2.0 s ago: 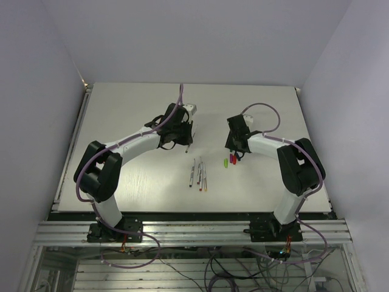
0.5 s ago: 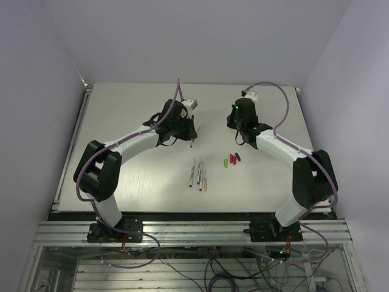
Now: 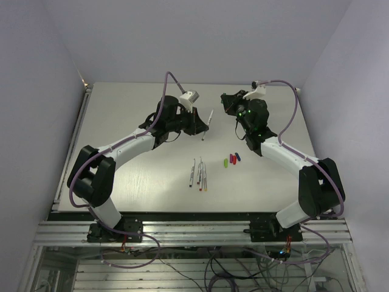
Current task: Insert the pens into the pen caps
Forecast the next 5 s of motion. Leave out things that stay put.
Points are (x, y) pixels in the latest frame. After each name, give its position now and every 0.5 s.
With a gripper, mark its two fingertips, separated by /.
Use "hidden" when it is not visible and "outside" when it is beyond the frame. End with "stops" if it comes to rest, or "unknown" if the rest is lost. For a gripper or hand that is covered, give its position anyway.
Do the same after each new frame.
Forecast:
dark green pen cap: (222, 100) (217, 99) (215, 102) (215, 103) (214, 103) (213, 104) stops
robot's right gripper: (223, 96)/(224, 96) (218, 97)/(219, 97) (216, 99)/(217, 99) (216, 100)/(216, 100) (215, 100)/(216, 100) (214, 101)/(214, 101) stops

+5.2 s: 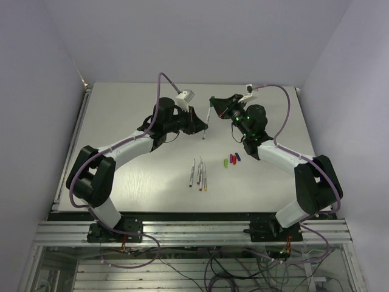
white pen with dark green end: (207, 123) (206, 123) (205, 122) (206, 119) (206, 117) (203, 116) (194, 109) (184, 108) (176, 119) (172, 127) (172, 129)
dark green pen cap: (211, 102) (210, 104) (208, 105) (207, 103) (206, 103) (203, 102) (193, 95) (182, 93) hidden hidden hidden
robot's left gripper: (207, 126)/(207, 126) (206, 127)/(206, 127) (205, 125)/(205, 125) (205, 122)/(205, 122) (206, 118)/(206, 118) (203, 117)/(203, 117) (197, 115)/(197, 115) (185, 109)/(185, 109) (177, 115)/(177, 115) (173, 128)/(173, 128) (173, 130)/(174, 130)
robot's right gripper: (211, 100)/(212, 100) (211, 101)/(211, 101) (209, 102)/(209, 102) (207, 101)/(208, 101) (206, 101)/(207, 101) (202, 102)/(203, 102) (197, 101)/(198, 101) (188, 100)/(201, 97) (211, 102)/(226, 102) (214, 110)/(229, 111) (214, 113)/(229, 114)

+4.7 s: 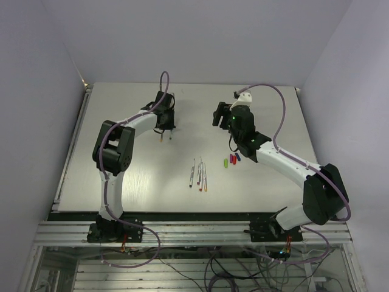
white pen with blue end: (192, 173) (192, 173) (192, 173) (192, 173) (192, 173) (192, 173) (192, 173) (188, 171) (188, 171) (185, 156) (188, 146)
robot's left gripper: (173, 129)/(173, 129) (171, 131)/(175, 131) (169, 128)/(179, 127) (177, 127)/(189, 128) (184, 154)/(195, 158) (187, 164)/(197, 169) (186, 170)/(196, 175) (189, 171)/(190, 171) (189, 171)/(189, 171) (184, 157)/(184, 157) (191, 146)/(191, 146)
robot's right gripper: (215, 113)/(229, 114) (214, 114)/(229, 116) (215, 115)/(229, 116) (230, 113)/(242, 116) (234, 120)/(249, 123) (236, 126)/(249, 129) (237, 126)/(249, 129) (237, 126)/(249, 129) (237, 136)/(248, 139) (240, 150)/(248, 151) (238, 157)/(244, 158)

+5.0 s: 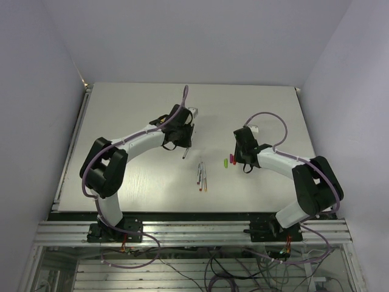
white pen with blue end: (188, 145) (188, 144) (188, 144) (193, 138) (205, 125) (209, 119) stops
blue pen cap: hidden hidden (236, 157) (238, 152) hidden (222, 98) (220, 96) stops
robot's left gripper: (190, 145)/(190, 145) (190, 143)/(190, 143) (190, 143)/(190, 143) (193, 138)/(193, 138) (207, 124)/(207, 124) (211, 119)/(211, 119) stops
robot's right gripper: (238, 157)/(244, 158) (235, 156)/(242, 157) (237, 154)/(238, 154) (238, 140)/(239, 141) (229, 97)/(230, 97) (223, 95)/(223, 95) (221, 93)/(221, 93) (219, 93)/(220, 93) (216, 94)/(217, 94) (218, 90)/(219, 90) (218, 91)/(219, 91)

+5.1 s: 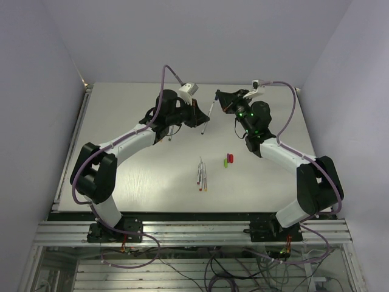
white pen with blue end: (208, 118) (208, 118) (208, 117) (207, 116) (205, 117) (202, 118) (194, 113) (187, 125) (182, 129) stops
blue pen cap: (217, 96) (215, 96) (214, 98) (212, 100) (207, 102) (202, 105) (193, 99) (188, 112) hidden hidden hidden
robot's left gripper: (209, 119)/(209, 119) (209, 119)/(209, 119) (209, 119)/(209, 119) (209, 116)/(209, 116) (207, 116)/(207, 116) (202, 117)/(202, 117) (199, 114)/(199, 114) (186, 124)/(186, 124) (184, 128)/(184, 128) (181, 129)/(182, 129) (178, 126)/(185, 127)
robot's right gripper: (218, 92)/(219, 92) (216, 93)/(217, 93) (215, 94)/(216, 94) (212, 97)/(213, 97) (207, 101)/(208, 101) (202, 105)/(203, 105) (198, 103)/(200, 103) (214, 83)/(224, 83) (230, 99)/(238, 100) (232, 106)/(239, 107) (233, 109)/(242, 110)

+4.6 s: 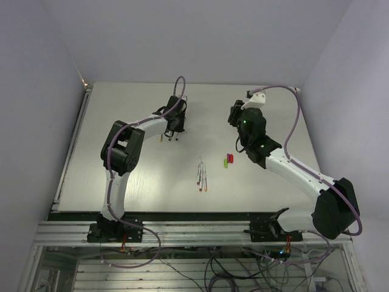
white pen with purple end: (199, 171) (199, 171) (199, 171) (199, 171) (197, 171) (196, 170) (194, 170) (193, 169) (193, 168) (191, 164) (188, 149)
robot's left gripper: (180, 129)/(183, 129) (180, 123)/(187, 124) (188, 132)/(196, 135) (190, 157)/(197, 161) (193, 167)/(200, 171) (194, 171)/(201, 174) (192, 171)/(198, 174) (190, 171)/(194, 174) (191, 173)/(191, 173) (189, 166)/(189, 166) (187, 151)/(187, 151)
robot's right gripper: (232, 107)/(239, 108) (234, 108)/(245, 110) (246, 118)/(257, 122) (244, 124)/(255, 128) (243, 125)/(254, 128) (244, 125)/(254, 128) (244, 125)/(254, 128) (244, 126)/(254, 129) (244, 126)/(254, 129) (241, 138)/(245, 139) (230, 145)/(233, 146)

